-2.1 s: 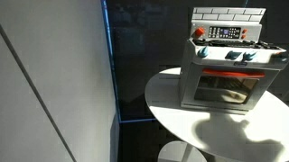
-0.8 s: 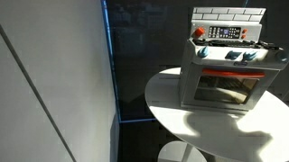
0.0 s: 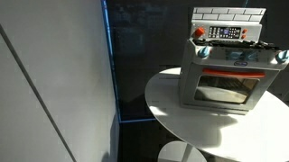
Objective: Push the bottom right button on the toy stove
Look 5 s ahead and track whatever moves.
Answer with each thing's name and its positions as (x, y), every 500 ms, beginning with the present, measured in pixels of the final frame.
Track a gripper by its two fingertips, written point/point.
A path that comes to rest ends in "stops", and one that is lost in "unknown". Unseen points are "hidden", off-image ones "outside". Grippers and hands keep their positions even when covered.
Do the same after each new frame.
black robot gripper: outside (287, 22)/(287, 22) (278, 26)/(287, 26) (277, 26)/(287, 26) (271, 30)/(287, 29) (263, 32)/(285, 30) (258, 33)/(279, 31) (255, 34)/(278, 32) (253, 35)/(276, 34) (251, 36)/(273, 34) (249, 36)/(271, 35)

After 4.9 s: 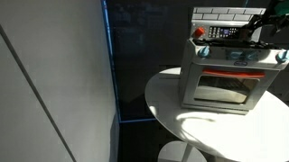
black robot gripper: (249, 36)/(271, 35) (248, 36)/(270, 35) (246, 37)/(268, 36) (245, 37)/(267, 36) (245, 37)/(266, 36) (244, 37)/(266, 36) (244, 37)/(266, 36) (244, 36)/(266, 35) (246, 33)/(268, 31) stops

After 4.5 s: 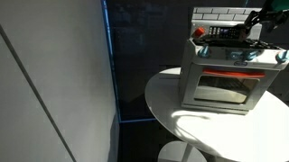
black robot gripper: (247, 33)/(269, 31) (247, 33)/(269, 31) (248, 32)/(270, 30) (248, 31)/(270, 30) (248, 31)/(270, 30) (247, 32)/(269, 31) (246, 32)/(268, 31) (246, 32)/(268, 30) (245, 31)/(267, 30) (246, 30)/(268, 29) (249, 27)/(271, 27)

